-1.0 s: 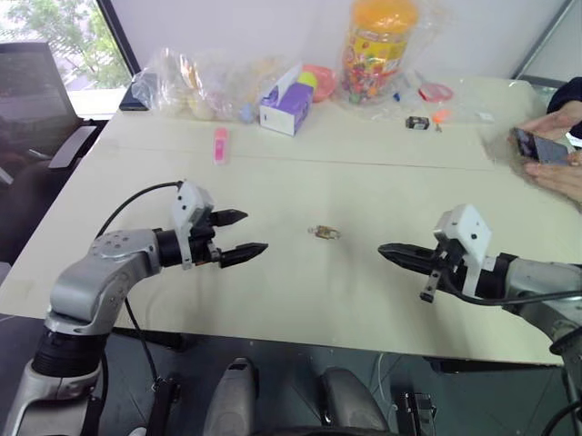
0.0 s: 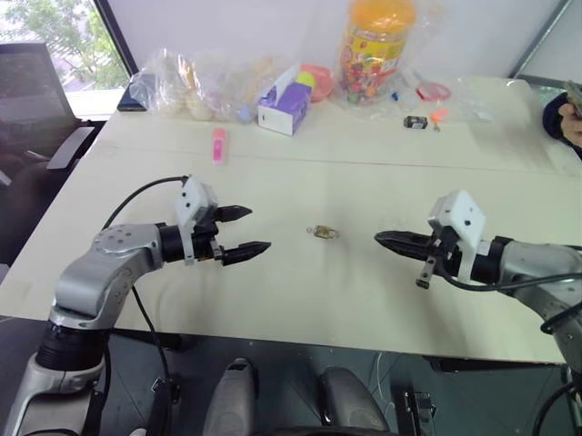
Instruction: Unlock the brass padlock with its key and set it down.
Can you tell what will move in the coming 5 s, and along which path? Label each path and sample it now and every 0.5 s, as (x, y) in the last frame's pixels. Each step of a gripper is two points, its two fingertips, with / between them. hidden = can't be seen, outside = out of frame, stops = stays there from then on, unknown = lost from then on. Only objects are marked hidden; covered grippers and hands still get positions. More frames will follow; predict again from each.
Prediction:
brass padlock: (326, 233) (326, 233) (326, 233) (326, 224) (325, 214) (324, 204) (323, 204) (321, 204) (321, 205) (323, 207) (332, 200)
small silver key: (312, 231) (312, 231) (312, 231) (310, 223) (308, 213) (305, 204) (305, 204) (302, 203) (303, 204) hidden hidden
left gripper: (253, 211)/(271, 244) (256, 215)/(274, 249) (256, 217)/(274, 252) (266, 209)/(280, 237) (280, 195)/(289, 216) (294, 187)/(297, 198) (303, 201)/(306, 203) (302, 194)/(306, 208) (305, 198)/(307, 204) (307, 205)/(310, 207) (317, 197)/(318, 201)
right gripper: (376, 236)/(374, 238) (354, 219)/(338, 257) (329, 220)/(315, 249) (324, 212)/(315, 236) (321, 203)/(316, 224) (318, 195)/(316, 213) (317, 194)/(316, 213) (316, 194)/(315, 213) (316, 195)/(314, 213) (317, 197)/(316, 215) (326, 191)/(325, 209)

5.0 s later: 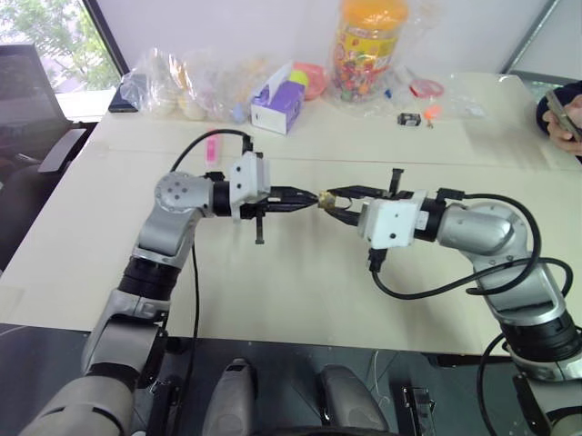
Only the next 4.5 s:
brass padlock: (332, 200) (324, 205) (324, 205) (322, 206) (314, 205) (316, 203) (316, 204) (316, 199) (343, 223) (345, 227)
small silver key: hidden (304, 203) hidden hidden hidden hidden hidden hidden hidden (332, 232)
left gripper: (317, 197)/(318, 201) (309, 198)/(312, 211) (315, 199)/(319, 207) (312, 201)/(316, 205) (306, 200)/(311, 204) (308, 198)/(313, 203) (307, 196)/(312, 202) (308, 192)/(313, 196) (340, 217)/(344, 220) (329, 214)/(343, 225)
right gripper: (326, 191)/(325, 209) (317, 195)/(316, 214) (317, 195)/(314, 214) (321, 191)/(317, 213) (340, 185)/(335, 198) (325, 203)/(323, 205) (330, 208)/(328, 210) (357, 258)/(354, 261) (368, 245)/(365, 247) (368, 236)/(365, 238)

